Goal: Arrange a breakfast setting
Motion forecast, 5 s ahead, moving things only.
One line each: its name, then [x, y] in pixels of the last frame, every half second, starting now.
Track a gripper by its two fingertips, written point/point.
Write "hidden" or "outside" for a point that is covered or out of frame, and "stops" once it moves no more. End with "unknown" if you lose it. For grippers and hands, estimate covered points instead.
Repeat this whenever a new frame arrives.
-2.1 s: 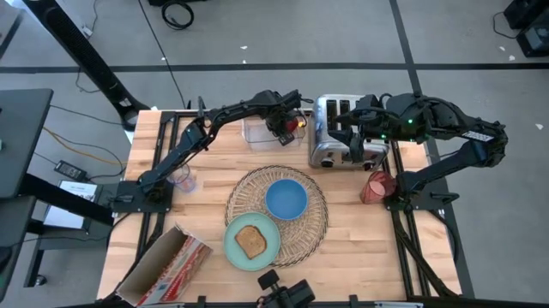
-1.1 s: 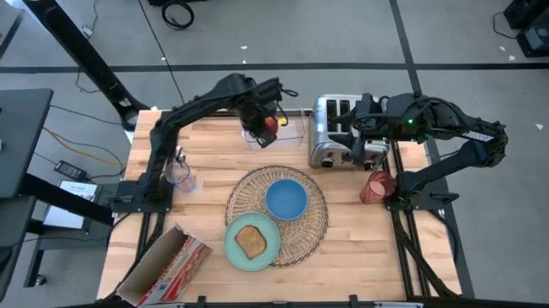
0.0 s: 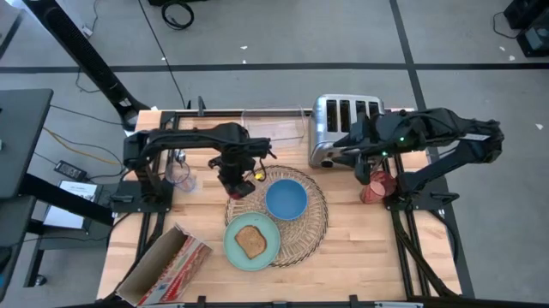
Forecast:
red apple: [238, 190] [243, 188] [244, 188] [245, 188] [250, 179] [251, 174] [251, 171] [251, 171] [247, 173] [240, 171] [242, 170]
robot's left gripper: [230, 193]/[231, 194] [235, 191]/[236, 192] [237, 192]/[238, 193] [236, 190]/[240, 193] [241, 182]/[247, 187] [255, 169]/[260, 174] [271, 167]/[268, 175] [271, 169]/[269, 177] [265, 167]/[264, 175] [256, 170]/[257, 175] [256, 171]/[256, 172]
robot's right gripper: [330, 160]/[332, 147] [320, 165]/[322, 152] [316, 167]/[318, 154] [316, 167]/[318, 154] [316, 167]/[318, 154] [324, 163]/[327, 150] [329, 161]/[332, 148] stops

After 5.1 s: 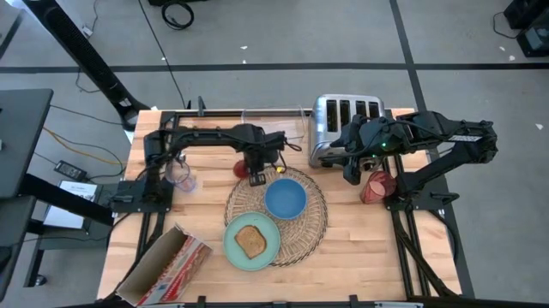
red apple: [243, 169] [247, 169] [251, 184] [250, 189] stops
red translucent cup: [377, 187] [377, 187] [377, 187] [377, 187] [377, 187] [377, 187] [377, 187] [377, 187] [375, 188] [343, 177] [300, 158]
robot's left gripper: [257, 169]/[257, 170] [259, 166]/[259, 166] [261, 179]/[261, 180] [260, 182]/[261, 183] [259, 182]/[260, 184] [262, 174]/[264, 179] [250, 158]/[253, 167] [251, 157]/[253, 167] [250, 159]/[251, 169] [245, 145]/[247, 154] [242, 139]/[244, 148]
robot's right gripper: [327, 160]/[329, 147] [327, 160]/[330, 147] [332, 169]/[334, 156] [332, 169]/[334, 156] [332, 169]/[334, 156] [331, 168]/[333, 155] [342, 180]/[350, 168] [365, 194]/[375, 186] [367, 195]/[369, 194] [345, 191]/[345, 191] [311, 166]/[311, 165]

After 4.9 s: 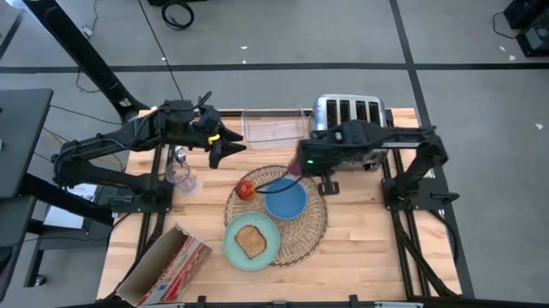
red translucent cup: [302, 162] [297, 151] [299, 152] stops
robot's left gripper: [244, 139]/[246, 148] [231, 138]/[232, 147] [229, 136]/[230, 146] [229, 136]/[230, 146] [227, 134]/[229, 143] [189, 146]/[197, 151] [191, 135]/[203, 136] [175, 139]/[187, 138] [185, 144]/[197, 142] [174, 139]/[186, 141] [170, 139]/[181, 143]
robot's right gripper: [314, 170]/[314, 169] [304, 158]/[304, 158] [303, 158]/[303, 157] [308, 161]/[308, 159] [312, 159]/[310, 150] [309, 146]/[311, 134] [315, 140]/[318, 127] [320, 141]/[322, 128] [326, 143]/[327, 130] [330, 146]/[331, 133] [330, 146]/[331, 133]

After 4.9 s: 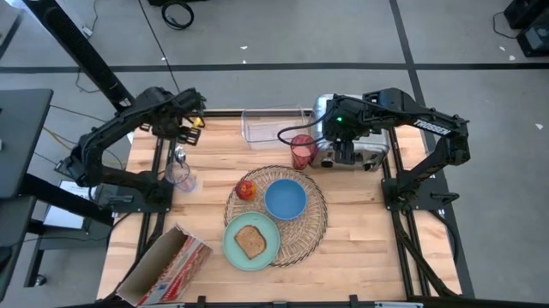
robot's left gripper: [168, 136]/[179, 140] [180, 148]/[188, 153] [176, 143]/[185, 149] [169, 138]/[180, 142] [179, 146]/[188, 151] [184, 154]/[193, 160] [181, 145]/[191, 150] [171, 144]/[183, 147] [181, 154]/[191, 159] [187, 157]/[195, 164] [197, 157]/[206, 164]

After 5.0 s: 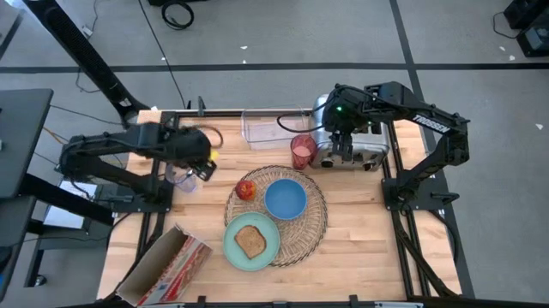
robot's left gripper: [197, 157]/[206, 164] [205, 169]/[214, 176] [201, 157]/[209, 165] [190, 163]/[199, 170] [185, 164]/[194, 171] [187, 161]/[193, 165] [184, 157]/[195, 162] [182, 159]/[193, 163] [182, 153]/[194, 157] [181, 152]/[191, 155] [183, 153]/[189, 154]
robot's right gripper: [329, 138]/[331, 126] [328, 130]/[331, 118] [329, 128]/[333, 116] [328, 128]/[332, 116] [327, 127]/[332, 116] [325, 126]/[330, 115] stops

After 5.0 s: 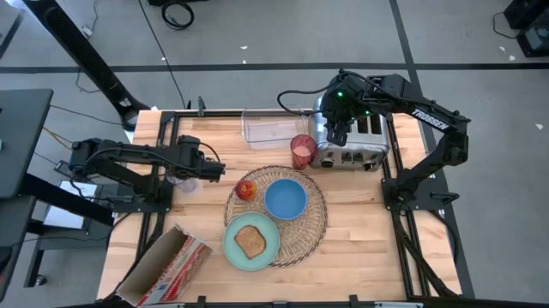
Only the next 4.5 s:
spoon with orange handle: [189, 177] [189, 177] [189, 177] [189, 177] [190, 175] [189, 170] [188, 156] [218, 135] [273, 120] [299, 115]
robot's left gripper: [183, 153]/[189, 154] [182, 153]/[187, 154] [183, 153]/[185, 154] [182, 151]/[183, 152] [188, 149]/[189, 150] [193, 148]/[194, 149] [200, 131]/[201, 132] [200, 98]/[200, 99] [256, 86]/[257, 87] [285, 82]/[286, 83]
robot's right gripper: [324, 127]/[327, 115] [325, 126]/[327, 113] [327, 120]/[329, 107] [329, 109]/[333, 95] [331, 106]/[335, 92] [331, 108]/[335, 94] [331, 120]/[334, 107] [325, 150]/[327, 137] [329, 163]/[332, 148] [316, 129]/[324, 113]

